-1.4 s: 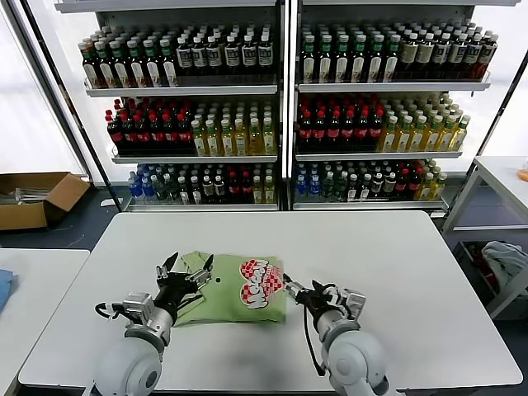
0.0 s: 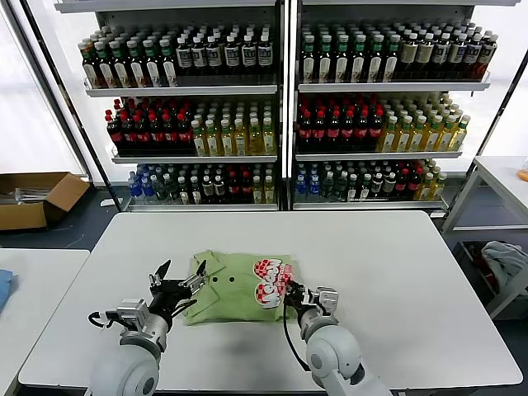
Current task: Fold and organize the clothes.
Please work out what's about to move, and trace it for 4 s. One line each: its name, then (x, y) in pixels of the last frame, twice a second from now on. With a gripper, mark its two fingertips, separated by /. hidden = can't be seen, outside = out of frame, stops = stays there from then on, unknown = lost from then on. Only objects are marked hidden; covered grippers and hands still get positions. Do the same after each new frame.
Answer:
folded green polo shirt: (243, 288) (276, 285) (280, 285) stops
robot's left gripper: (172, 260)/(206, 260) (176, 263)/(210, 263) (181, 265)/(215, 265) (180, 269)/(214, 269) (182, 274)/(216, 274) (183, 273)/(217, 273) (178, 264)/(214, 263) (173, 259)/(209, 258) (169, 254)/(205, 254)
robot's right gripper: (289, 283)/(287, 283) (325, 278)/(322, 278) (351, 263)/(331, 262) (332, 276)/(301, 273) (327, 296)/(296, 290) (329, 302)/(299, 295) (385, 273)/(349, 268) (415, 268)/(375, 264) (416, 267)/(376, 263)

